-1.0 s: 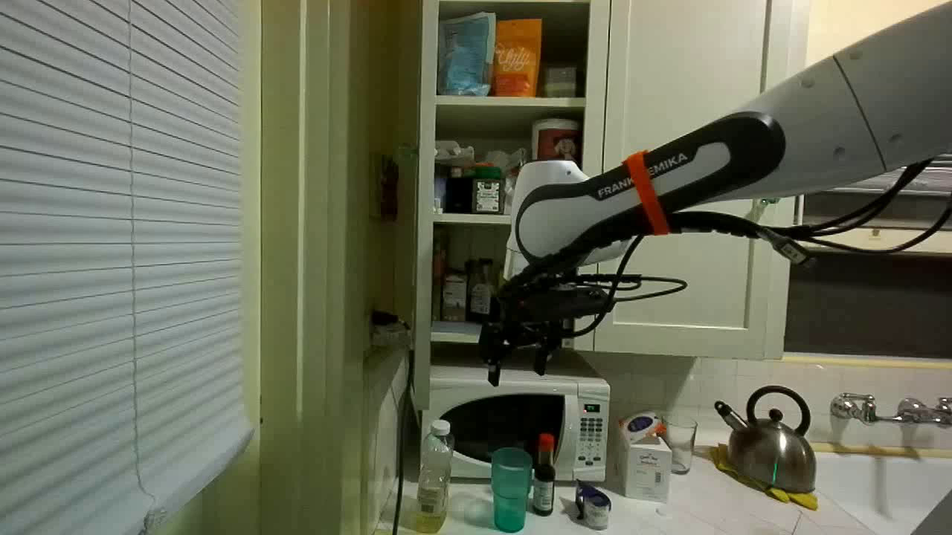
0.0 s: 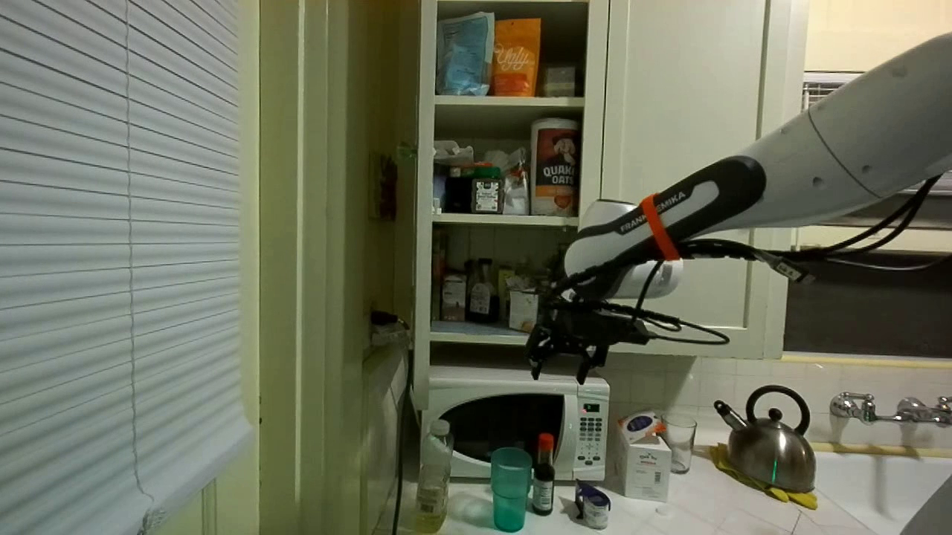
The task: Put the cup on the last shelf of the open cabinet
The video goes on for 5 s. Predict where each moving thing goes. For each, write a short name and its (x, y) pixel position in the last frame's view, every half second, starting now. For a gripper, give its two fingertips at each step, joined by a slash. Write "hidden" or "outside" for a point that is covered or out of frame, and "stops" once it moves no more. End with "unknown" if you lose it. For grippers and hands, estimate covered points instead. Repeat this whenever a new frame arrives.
teal plastic cup: (510, 487) (510, 487) (510, 487) (510, 487) (510, 487) (510, 488) (505, 484) (494, 443) (495, 373) (489, 341) (473, 287)
gripper: (578, 382)/(537, 378) (590, 413)/(548, 407) (573, 422)/(532, 405) (568, 463)/(529, 441) (555, 480)/(524, 460) (538, 486)/(522, 476) (530, 487)/(527, 484) (519, 442)/(516, 441) (521, 380)/(519, 379) (516, 357)/(515, 356) (494, 293)/(493, 291)

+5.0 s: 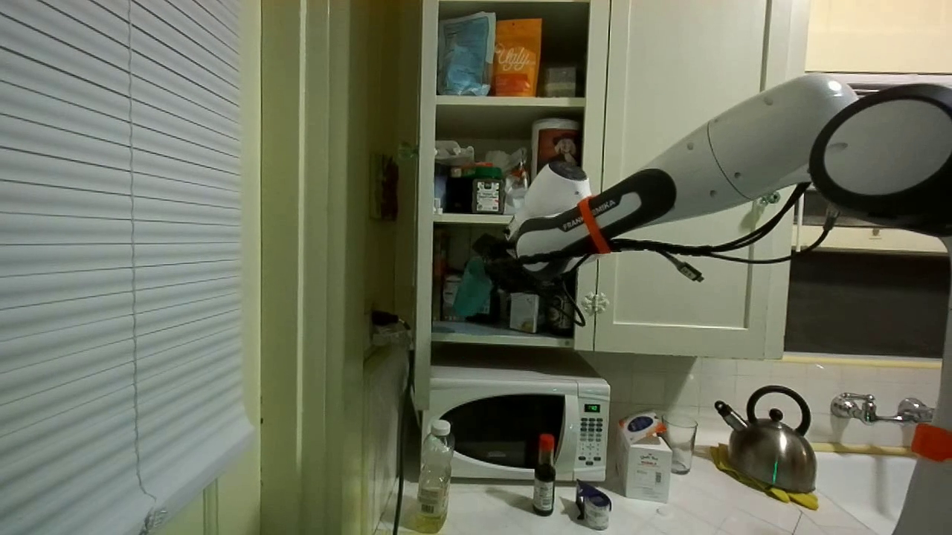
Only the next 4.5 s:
gripper: (494, 293)/(493, 291) (511, 285)/(509, 284) (503, 304)/(502, 303) (502, 300)/(492, 290) (506, 301)/(486, 278) (503, 305)/(484, 280) (491, 300)/(472, 275) (484, 290)/(464, 265) (485, 288)/(464, 262) (488, 279)/(463, 256)

